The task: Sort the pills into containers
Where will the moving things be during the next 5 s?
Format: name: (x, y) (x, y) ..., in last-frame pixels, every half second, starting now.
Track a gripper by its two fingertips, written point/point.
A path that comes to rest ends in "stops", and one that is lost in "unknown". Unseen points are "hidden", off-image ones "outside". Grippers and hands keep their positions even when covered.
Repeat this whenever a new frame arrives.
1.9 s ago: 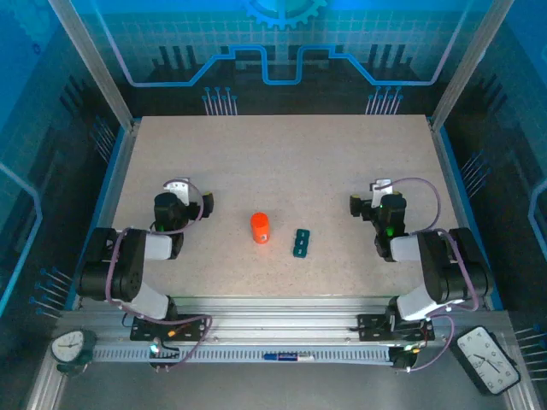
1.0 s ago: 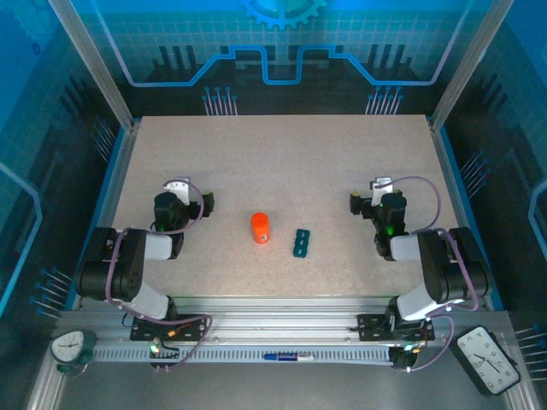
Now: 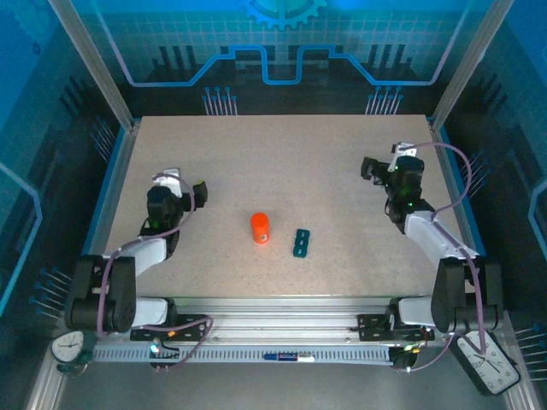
robot's left gripper: (170, 185)/(199, 183) (181, 171)/(208, 166) (197, 185)/(224, 180) stops
robot's right gripper: (370, 160)/(400, 166) (337, 197)/(362, 199) (304, 239)/(331, 233) (291, 247)/(318, 242) (288, 249)/(316, 243) (298, 250)/(325, 245) (300, 247)/(326, 240) (301, 251)/(320, 243) (297, 257)/(316, 248) (290, 247)/(311, 240) (292, 223)/(316, 217)

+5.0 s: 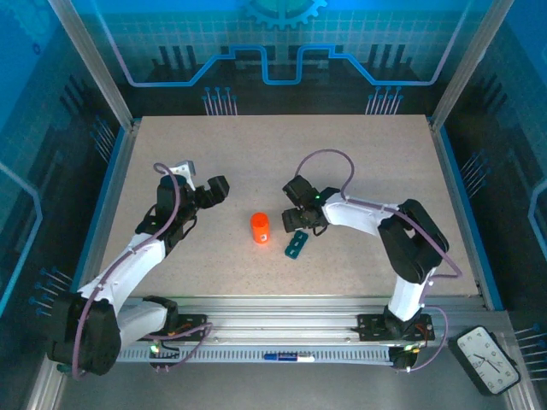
teal pill organizer: (297, 244) (302, 251) (303, 262) (303, 264) (304, 262) (313, 257) (314, 255) (314, 255) (313, 255) (311, 229) (299, 197)
robot's left gripper: (198, 189)/(223, 181) (198, 189)/(223, 181) (199, 189)/(223, 180) (199, 189)/(224, 181) (200, 191)/(225, 182) (200, 191)/(225, 182) (200, 191)/(225, 182) (200, 191)/(225, 182) (200, 191)/(225, 182) (207, 179)/(229, 169) (251, 163)/(269, 156)
robot's right gripper: (292, 223)/(316, 217) (305, 235)/(329, 228) (319, 254)/(343, 248) (308, 258)/(332, 247) (300, 270)/(321, 254) (306, 256)/(327, 246) (309, 260)/(331, 251) (310, 264)/(328, 257) (312, 262)/(324, 258) (309, 240)/(319, 237) (295, 207)/(304, 203)

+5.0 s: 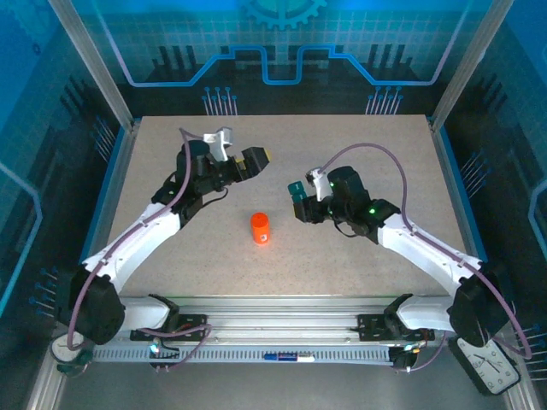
teal pill organizer: (299, 197) (296, 189) (295, 187) (295, 186) (296, 187) (295, 188) (299, 200) (311, 222) (314, 228) stops
robot's left gripper: (251, 163)/(269, 155) (272, 172)/(288, 164) (281, 176)/(297, 169) (285, 178)/(301, 170) (288, 179)/(304, 171) (296, 178)/(312, 171) (271, 166)/(289, 158) (241, 186)/(262, 175) (229, 229)/(250, 216) (241, 254)/(265, 251) (252, 251)/(276, 252)
robot's right gripper: (295, 207)/(304, 203) (291, 198)/(300, 195) (289, 195)/(298, 193) (289, 194)/(298, 192) (289, 196)/(298, 194) (289, 197)/(298, 196) (294, 208)/(303, 206) (307, 232)/(317, 230) stops

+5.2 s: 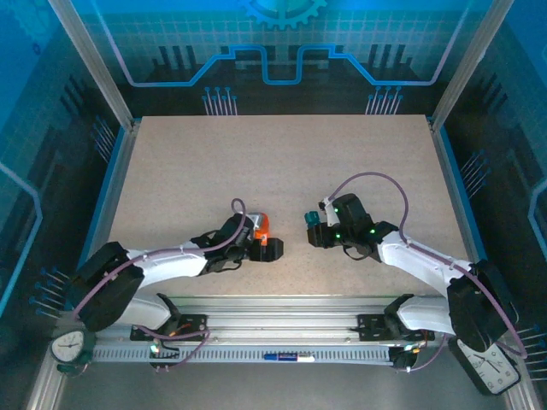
orange pill bottle: (260, 228) (264, 222) (267, 215) (268, 205) stops
teal pill organizer: (315, 225) (315, 225) (316, 225) (313, 227) (294, 236) (275, 245) (269, 248) (273, 246) (276, 243) stops
robot's left gripper: (256, 247)/(280, 248) (261, 241)/(286, 245) (263, 228)/(287, 230) (270, 223)/(293, 227) (243, 206)/(267, 206) (209, 208)/(232, 196) (211, 209)/(233, 197) (215, 210)/(236, 197) (228, 213)/(252, 207) (230, 228)/(259, 232) (239, 236)/(267, 247)
robot's right gripper: (310, 235)/(319, 233) (310, 234)/(319, 232) (311, 233)/(320, 231) (312, 235)/(321, 233) (285, 247)/(294, 241) (263, 257)/(270, 249) (270, 264)/(280, 249) (289, 251)/(304, 237) (294, 238)/(313, 228) (285, 237)/(304, 231) (282, 238)/(300, 232)

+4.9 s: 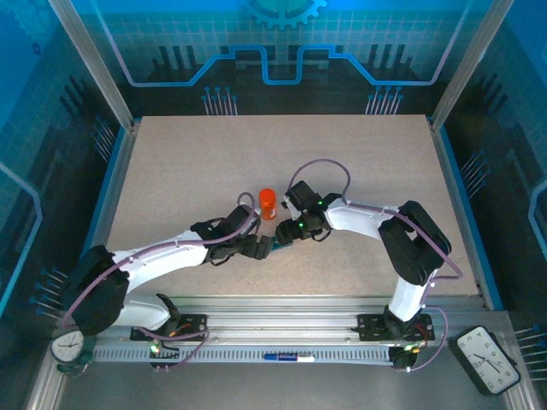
robot's left gripper: (237, 234)/(264, 244) (243, 240)/(269, 254) (237, 237)/(264, 250) (231, 225)/(259, 233) (235, 225)/(263, 231) (233, 228)/(260, 232) (237, 221)/(264, 224) (237, 234)/(263, 236) (250, 248)/(275, 250) (261, 244)/(286, 247) (266, 241)/(290, 245)
robot's right gripper: (282, 239)/(301, 232) (281, 239)/(299, 233) (281, 239)/(299, 233) (280, 239)/(297, 233) (279, 239)/(296, 234) (278, 239)/(296, 234) (278, 239)/(296, 234) (286, 227)/(306, 223) (305, 234)/(325, 232) (309, 237)/(330, 236) (310, 237)/(330, 236)

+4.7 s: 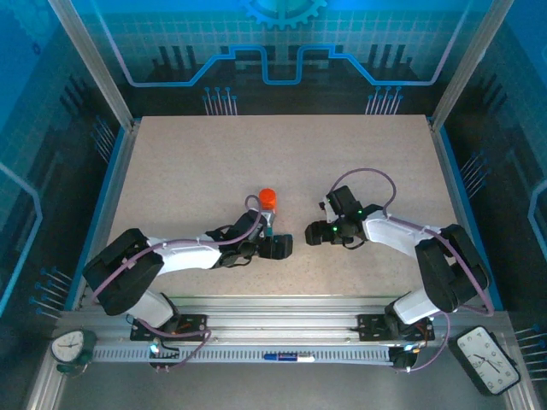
orange pill bottle: (268, 203) (268, 203) (268, 203) (268, 203) (268, 203) (267, 203) (270, 199) (291, 182) (314, 168) (306, 167) (300, 171)
robot's left gripper: (263, 243)/(288, 247) (265, 238)/(290, 242) (234, 211)/(261, 212) (197, 216)/(224, 207) (197, 218)/(224, 209) (199, 220)/(225, 211) (202, 220)/(228, 211) (227, 190)/(254, 189) (266, 170)/(285, 187) (282, 174)/(294, 195) (285, 172)/(297, 195)
robot's right gripper: (310, 239)/(330, 237) (310, 235)/(331, 234) (291, 196)/(313, 194) (257, 194)/(280, 185) (259, 203)/(279, 194) (261, 205)/(277, 197) (263, 201)/(276, 196) (289, 179)/(303, 176) (314, 163)/(326, 164) (309, 159)/(320, 160) (301, 166)/(311, 167)

